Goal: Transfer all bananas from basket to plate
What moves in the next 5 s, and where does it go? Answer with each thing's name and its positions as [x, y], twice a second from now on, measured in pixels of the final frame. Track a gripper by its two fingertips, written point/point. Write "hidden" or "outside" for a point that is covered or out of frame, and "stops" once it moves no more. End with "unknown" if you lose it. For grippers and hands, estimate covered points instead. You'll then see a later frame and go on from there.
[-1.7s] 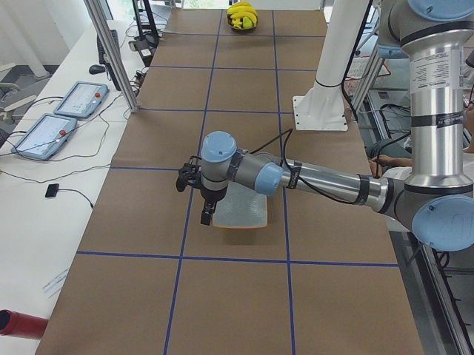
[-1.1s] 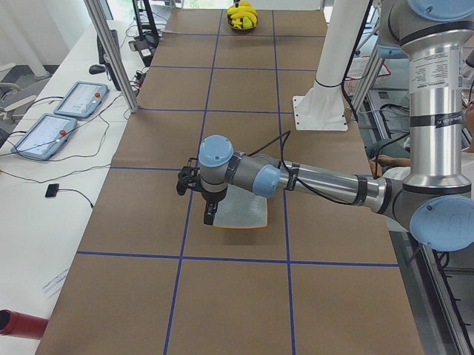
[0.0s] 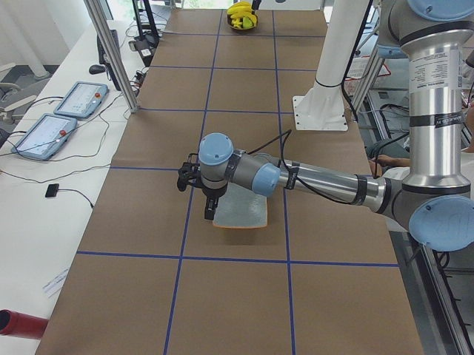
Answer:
yellow banana: [242, 10] [242, 10] [242, 10] [242, 11] [241, 11] [240, 11] [237, 12] [228, 25] [219, 39] [214, 54] [217, 70]
robot's left gripper: [211, 216]/[216, 192] [211, 214]/[216, 190] [212, 213]/[216, 190] [211, 212]/[216, 189] [211, 212]/[216, 189] [211, 211]/[216, 188] [207, 205]/[211, 182] [194, 165]/[194, 143] [202, 118]/[199, 99] [213, 94]/[208, 77] [215, 83]/[209, 67]
robot's right gripper: [255, 15]/[258, 10] [252, 15]/[257, 11] [253, 18]/[258, 14] [254, 19]/[258, 16] [254, 19]/[257, 17] [252, 18]/[254, 16] [249, 14]/[251, 13] [233, 20]/[235, 20] [216, 37]/[219, 36] [219, 57]/[222, 55] [229, 68]/[232, 67]

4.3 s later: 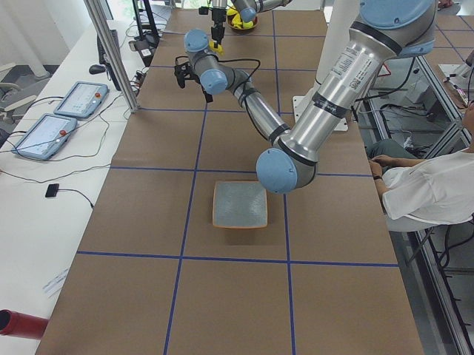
yellow banana: [213, 47] [215, 63] [220, 71] [225, 73] [226, 72] [227, 72] [228, 71] [228, 71] [228, 76] [229, 100] [232, 131]
robot's left gripper: [209, 102]/[205, 84] [215, 85]/[210, 69] [215, 82]/[209, 66] [216, 83]/[209, 67] [218, 82]/[211, 67] [218, 82]/[211, 67] [220, 80]/[214, 69] [219, 78]/[216, 71] [219, 78]/[216, 71] [217, 103]/[214, 96] [221, 145]/[218, 138]
robot's right gripper: [216, 48]/[219, 48] [225, 64]/[228, 63] [234, 72]/[236, 70] [237, 76]/[239, 74] [237, 78]/[239, 76] [240, 77]/[242, 74] [241, 78]/[243, 75] [241, 76]/[243, 74] [242, 70]/[246, 65] [242, 61]/[246, 56] [240, 63]/[245, 57]

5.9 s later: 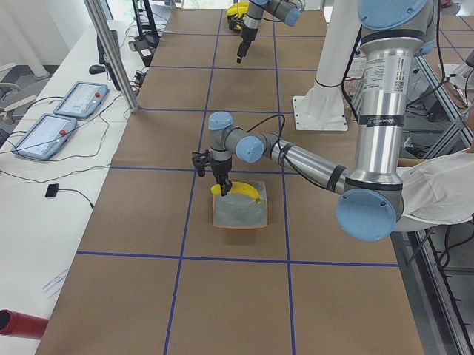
yellow banana: [237, 190] [235, 203] [234, 211] [236, 208] [236, 205] [233, 203] stops
robot's left gripper: [224, 196]/[220, 190] [220, 209]/[218, 202] [218, 217]/[216, 210] [219, 216]/[214, 202] [218, 197]/[212, 182] [215, 179]/[210, 163] [216, 171]/[211, 155] [219, 167]/[214, 150] [220, 164]/[214, 148] [220, 163]/[215, 146] [220, 159]/[215, 142]
robot's right gripper: [238, 63]/[243, 57] [238, 65]/[243, 58] [238, 65]/[243, 59] [238, 64]/[243, 58] [234, 54]/[239, 47] [235, 32]/[237, 23] [240, 13]/[242, 5] [251, 10]/[253, 4] [254, 13]/[257, 7] [254, 13]/[255, 11] [250, 8]/[251, 6]

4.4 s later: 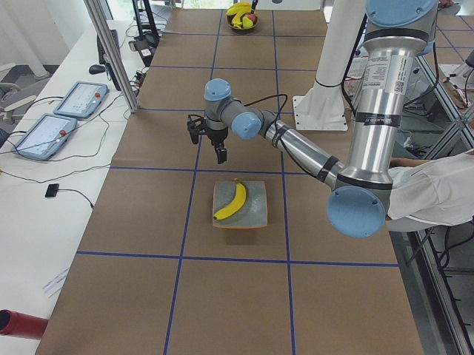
yellow banana: [240, 9] [238, 8] [232, 19] [226, 31] [220, 43] [220, 51] [220, 58] [221, 65] [221, 67] [219, 81] [217, 100]
robot's left gripper: [220, 163]/[215, 146] [220, 160]/[215, 143] [219, 153]/[214, 136] [214, 121]/[205, 105] [218, 87]/[207, 73] [219, 75]/[206, 64] [217, 74]/[205, 63] [216, 73]/[206, 65] [214, 71]/[209, 67] [211, 78]/[205, 73] [206, 102]/[201, 97]
robot's right gripper: [254, 14]/[255, 10] [251, 9]/[252, 7] [245, 4]/[246, 3] [232, 18]/[233, 18] [226, 43]/[228, 44] [230, 61]/[232, 61] [234, 63]/[236, 63] [234, 62]/[236, 63] [234, 61]/[236, 61] [229, 47]/[235, 47] [225, 36]/[230, 33]

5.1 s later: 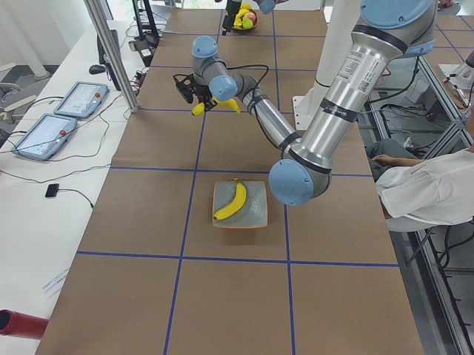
yellow banana: [217, 104] [226, 139] [234, 175] [240, 188] [244, 195] [248, 202] stops
robot's left gripper: [206, 110]/[202, 105] [212, 156]/[208, 151] [223, 186]/[218, 182] [226, 195]/[220, 193] [234, 203]/[227, 202] [240, 207]/[233, 206] [246, 200]/[228, 197] [230, 159]/[213, 153] [216, 129]/[202, 119] [214, 125]/[200, 113] [214, 124]/[200, 112]
robot's right gripper: [224, 36]/[229, 32] [224, 32]/[228, 28] [223, 32]/[227, 27] [223, 31]/[227, 27] [223, 31]/[227, 27] [224, 30]/[228, 26] [224, 28]/[228, 24] [225, 18]/[228, 12] [234, 5]/outside [244, 3]/outside [249, 6]/outside

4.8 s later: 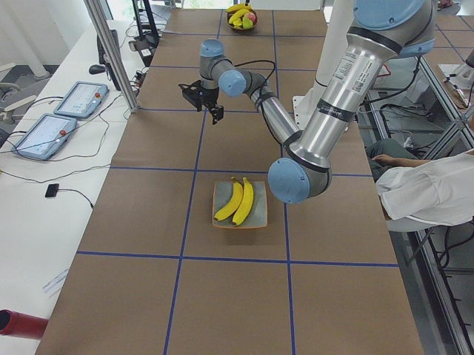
yellow banana: [239, 7] [239, 7] [239, 7] [238, 6] [237, 6] [231, 5] [224, 4] [217, 6] [219, 28] [221, 48] [224, 58]
robot's left gripper: [214, 124]/[200, 112] [214, 124]/[201, 112] [215, 124]/[201, 112] [215, 124]/[201, 113] [215, 123]/[201, 111] [216, 123]/[202, 111] [215, 121]/[201, 109] [215, 115]/[203, 102] [212, 97]/[201, 83] [209, 84]/[196, 70] [211, 77]/[198, 64]
robot's right gripper: [248, 6]/outside [250, 8]/[250, 0] [250, 9]/[250, 2] [250, 9]/[250, 3] [249, 9]/[249, 6] [245, 6]/[245, 3] outside [230, 7]/[230, 5] [223, 26]/[223, 25] [229, 53]/[229, 53] [235, 62]/[234, 62]

